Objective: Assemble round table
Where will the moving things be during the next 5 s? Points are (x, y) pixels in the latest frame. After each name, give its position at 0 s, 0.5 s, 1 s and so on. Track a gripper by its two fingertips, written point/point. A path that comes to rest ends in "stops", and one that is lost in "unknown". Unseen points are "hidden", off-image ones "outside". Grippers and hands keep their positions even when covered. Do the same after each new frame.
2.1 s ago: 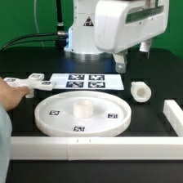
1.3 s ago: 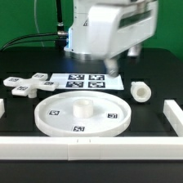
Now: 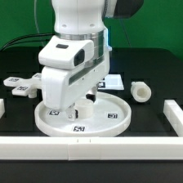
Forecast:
white round tabletop: (83, 114) (83, 115) (83, 115) (100, 117) (117, 120) (122, 119) stops
gripper: (74, 118)/(89, 104) (77, 115)/(87, 106) (77, 115)/(87, 107) (92, 119)/(101, 110) (111, 122)/(117, 112) (118, 122)/(125, 112) (117, 120)/(127, 105) (117, 91)/(133, 80) (121, 87)/(140, 78) (120, 86)/(147, 81) (126, 86)/(155, 84)

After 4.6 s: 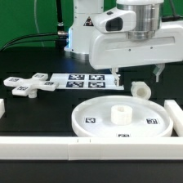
white cylindrical table leg: (140, 91) (140, 91) (140, 91) (140, 91) hidden hidden (141, 72) (142, 70) (140, 72) (135, 73) (129, 76)
gripper: (122, 86)/(150, 82) (126, 86)/(155, 84) (126, 86)/(154, 85) (125, 89)/(154, 88) (123, 92)/(151, 92) (129, 93)/(146, 93) (132, 86)/(150, 85) (133, 69)/(152, 65) (129, 74)/(148, 69) (127, 75)/(147, 70) (121, 74)/(141, 70)

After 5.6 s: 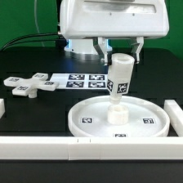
white cylindrical table leg: (120, 78) (120, 79) (122, 86) (121, 91) (117, 92) (115, 93) stops
gripper: (111, 65)/(131, 64) (110, 65)/(130, 65) (111, 73)/(131, 72) (113, 79)/(132, 78) (110, 80)/(129, 79) (99, 76)/(129, 75) (95, 63)/(128, 62) (94, 68)/(127, 66) (105, 74)/(136, 66) (108, 79)/(138, 69) (101, 84)/(131, 72)

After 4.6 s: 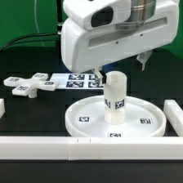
white round tabletop: (116, 120) (116, 120) (116, 120) (115, 120) (116, 120) (120, 120) (122, 120) stops
white cylindrical table leg: (115, 94) (115, 94) (115, 94) (115, 94) (117, 94) (121, 93) (124, 93) (123, 93) stops
gripper: (106, 81)/(137, 71) (99, 85)/(130, 73) (100, 92)/(130, 80) (107, 89)/(125, 82) (105, 85)/(125, 79) (109, 82)/(131, 81) (115, 81)/(135, 85) (118, 80)/(133, 86) (122, 80)/(126, 86) (122, 79)/(130, 87) (115, 81)/(134, 87)

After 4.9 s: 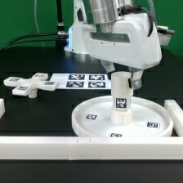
gripper: (115, 81)/(133, 87) (105, 83)/(136, 85) (104, 85)/(139, 82) (108, 89)/(140, 81) (110, 91)/(134, 80) (120, 95)/(131, 82) (122, 96)/(127, 83) (122, 93)/(126, 85) (116, 93)/(128, 86) (112, 92)/(133, 87) (111, 91)/(133, 89)

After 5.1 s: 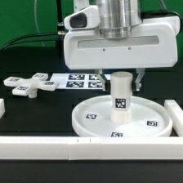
gripper: (111, 90)/(133, 90) (114, 89)/(129, 92) (120, 88)/(128, 94) (119, 86)/(131, 95) (113, 88)/(137, 93) (109, 89)/(144, 88) (108, 91)/(142, 86) (114, 93)/(137, 83) (117, 95)/(132, 82) (121, 97)/(125, 83) (122, 94)/(124, 86)

